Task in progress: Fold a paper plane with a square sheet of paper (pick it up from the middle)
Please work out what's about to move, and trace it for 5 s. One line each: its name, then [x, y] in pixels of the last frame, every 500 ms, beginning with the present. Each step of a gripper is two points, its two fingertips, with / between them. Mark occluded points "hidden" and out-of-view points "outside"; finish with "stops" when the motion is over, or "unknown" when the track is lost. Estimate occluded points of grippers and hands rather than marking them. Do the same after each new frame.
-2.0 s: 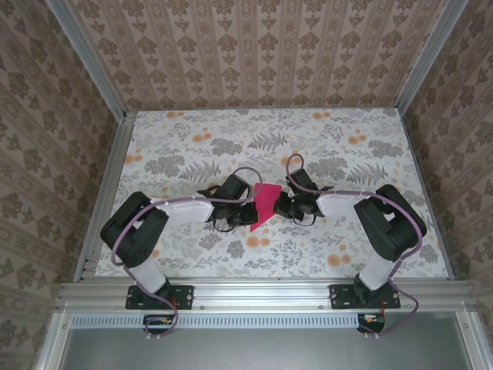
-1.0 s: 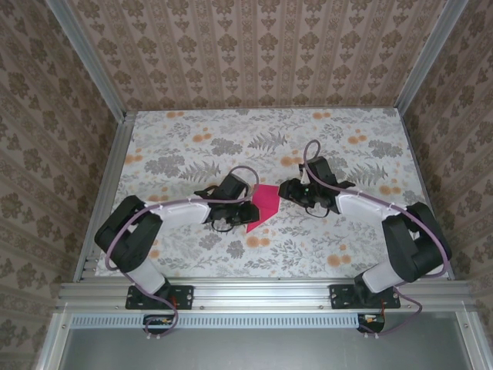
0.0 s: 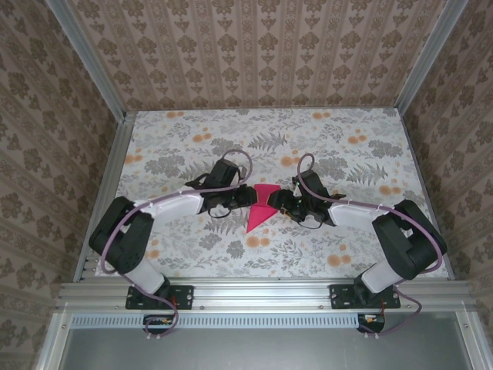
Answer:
folded pink paper sheet: [263, 204] [263, 204] [263, 204] [263, 204] [262, 204] [262, 204] [262, 203] [260, 203] [273, 200] [279, 205] [280, 206]
robot's left gripper: [250, 200]/[255, 199] [258, 209]/[260, 209] [253, 212]/[255, 211] [251, 211]/[254, 210] [251, 211]/[253, 211] [250, 212]/[253, 211] [249, 211]/[252, 210] [244, 206]/[249, 205] [233, 209]/[251, 209] [236, 205]/[253, 213] [248, 205]/[259, 215]
robot's right gripper: [268, 203]/[280, 211] [268, 202]/[280, 210] [266, 205]/[278, 213] [264, 207]/[276, 214] [263, 206]/[276, 214] [259, 202]/[270, 210] [260, 210]/[267, 214] [261, 211]/[263, 213] [272, 207]/[272, 207] [275, 208]/[275, 208] [274, 211]/[274, 211]

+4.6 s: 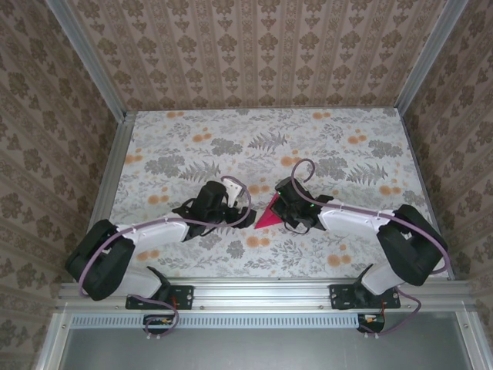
robot's left gripper: [237, 203]/[253, 212] [252, 205]/[261, 216] [262, 213]/[267, 221] [263, 215]/[265, 218] [263, 216]/[264, 218] [265, 213]/[268, 217] [268, 215]/[269, 216] [272, 216]/[272, 216] stops
robot's right gripper: [275, 210]/[275, 210] [274, 211]/[274, 211] [273, 211]/[273, 211] [272, 209]/[274, 212] [277, 203]/[283, 213] [278, 206]/[282, 211] [284, 192]/[294, 204] [292, 203]/[303, 211] [283, 208]/[292, 214] [282, 207]/[287, 210] [284, 204]/[288, 207]

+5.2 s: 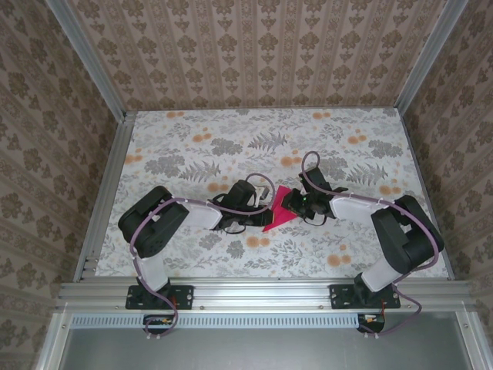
robot's left gripper: [272, 219]/[273, 219] [270, 217]/[275, 218] [273, 213]/[277, 213] [273, 212]/[274, 212] [268, 211]/[272, 211] [269, 207]/[273, 207] [273, 214]/[275, 214] [271, 215]/[272, 215] [270, 216]/[271, 216] [264, 206]/[265, 206] [272, 213]/[273, 213]

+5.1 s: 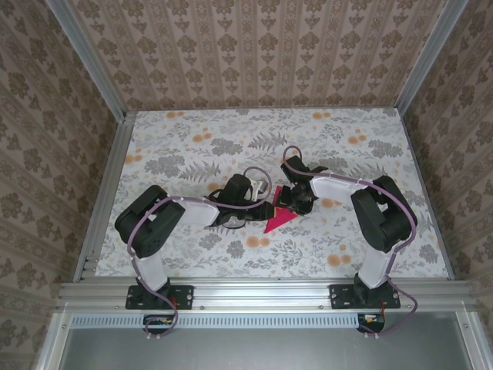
robot's right gripper: [281, 208]/[293, 213] [281, 208]/[293, 213] [282, 209]/[293, 213] [282, 209]/[293, 213] [281, 209]/[293, 213] [281, 209]/[293, 213] [281, 209]/[293, 213] [277, 196]/[289, 200] [276, 208]/[277, 208] [278, 211]/[278, 211] [282, 208]/[282, 208]

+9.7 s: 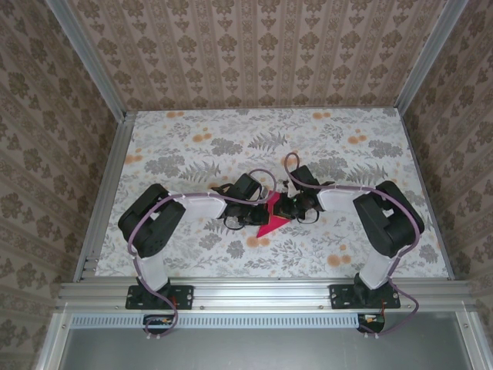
robot's right gripper: [274, 214]/[275, 214] [276, 208]/[277, 209] [285, 196]/[286, 197] [284, 188]/[285, 189] [273, 205]/[274, 205] [275, 202]/[276, 202] [280, 192]/[281, 192] [288, 182]/[289, 183] [273, 205]/[274, 206] [270, 210]/[272, 211] [270, 210]/[271, 211]

